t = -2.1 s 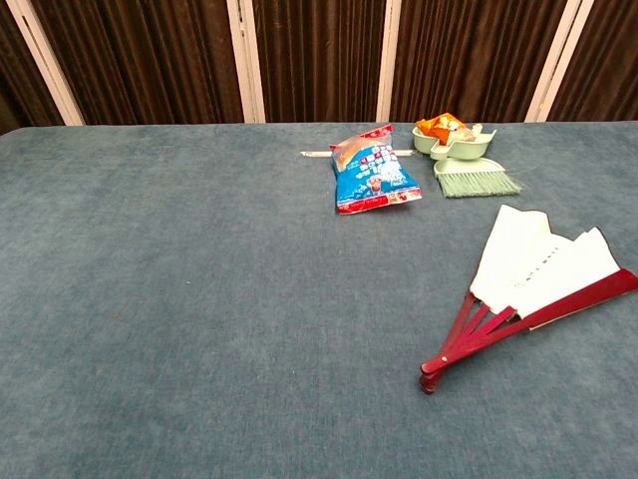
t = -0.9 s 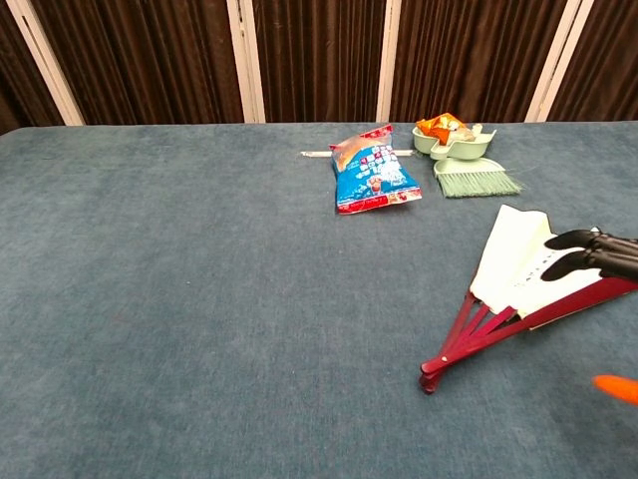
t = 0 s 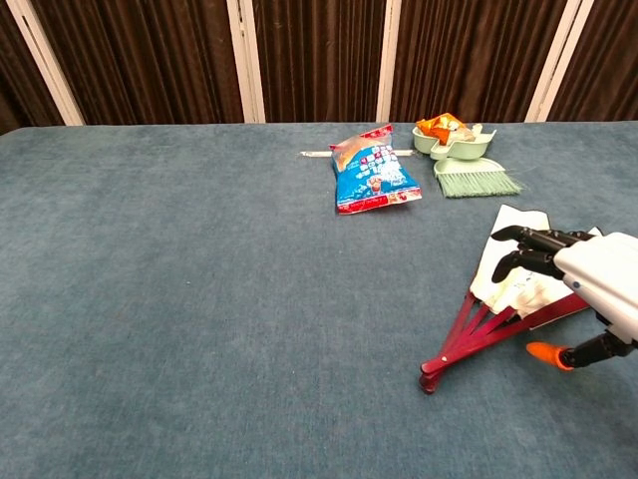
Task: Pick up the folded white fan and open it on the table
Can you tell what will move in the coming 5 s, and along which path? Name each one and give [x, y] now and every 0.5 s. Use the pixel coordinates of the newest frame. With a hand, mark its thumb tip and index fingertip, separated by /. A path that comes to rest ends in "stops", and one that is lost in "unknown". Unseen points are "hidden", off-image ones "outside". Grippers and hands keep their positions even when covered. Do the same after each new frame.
white folding fan with red ribs: [531, 285] [531, 285] [531, 285] [532, 284] [532, 280] [533, 278] [533, 277] [535, 277] [541, 266] [530, 236] [490, 151]
right robot hand: [527, 347]/[493, 280] [521, 340]/[499, 290] [517, 336]/[503, 296] [520, 330]/[515, 294] [524, 321]/[523, 292] [524, 316]/[530, 298] [524, 315]/[531, 298] [524, 316]/[532, 300] [535, 298]/[545, 284] [526, 248]/[543, 235] [481, 130]/[501, 113]

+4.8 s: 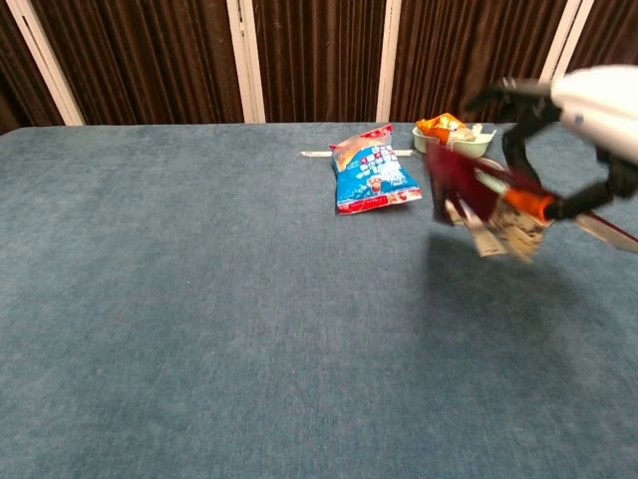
white folding fan with red ribs: [513, 203] [445, 99] [344, 95] [278, 100] [255, 103] [236, 104] [229, 100] [242, 99] [255, 110] [267, 105] [277, 83]
right robot hand: [505, 196]/[528, 184] [431, 57]/[449, 35] [310, 30]/[329, 11] [235, 44]/[254, 22] [209, 46]/[228, 24] [187, 44]/[207, 22] [178, 37]/[199, 15] [194, 34]/[214, 12] [229, 41]/[248, 19] [284, 31]/[303, 8] [351, 14]/[370, 1]
left robot hand: outside outside outside outside [104, 198]/[111, 121] [135, 196]/[138, 124] [189, 195]/[184, 131] [219, 185]/[207, 137] [198, 164]/[187, 139] [165, 145]/[156, 122] [142, 122]/[132, 97]

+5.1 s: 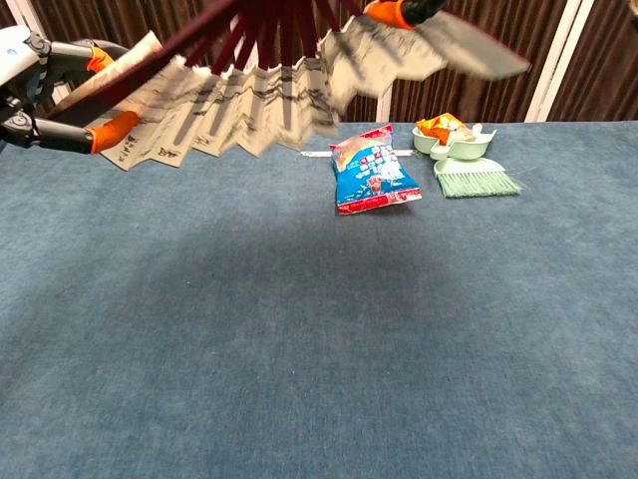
white folding fan with red ribs: [279, 78] [302, 71] [326, 91] [334, 114] [334, 158] [341, 180] [359, 176] [416, 199] [465, 209] [469, 230] [451, 244]
right robot hand: [365, 11]/[384, 0] [412, 16]/[434, 11] [440, 61]/[467, 51] [452, 103]/[478, 95] [457, 157]/[480, 152] [469, 204]/[474, 191] [487, 194]/[454, 112] [540, 200]/[502, 114] [598, 213]/[551, 125] [611, 252]/[548, 168] [604, 250]/[529, 172]
left robot hand: [138, 117]/[128, 92] [140, 118]/[134, 96] [145, 130]/[144, 113] [140, 145]/[138, 127] [145, 168]/[151, 146] [152, 177]/[153, 49] [142, 167]/[138, 39] [111, 146]/[100, 10] outside outside outside

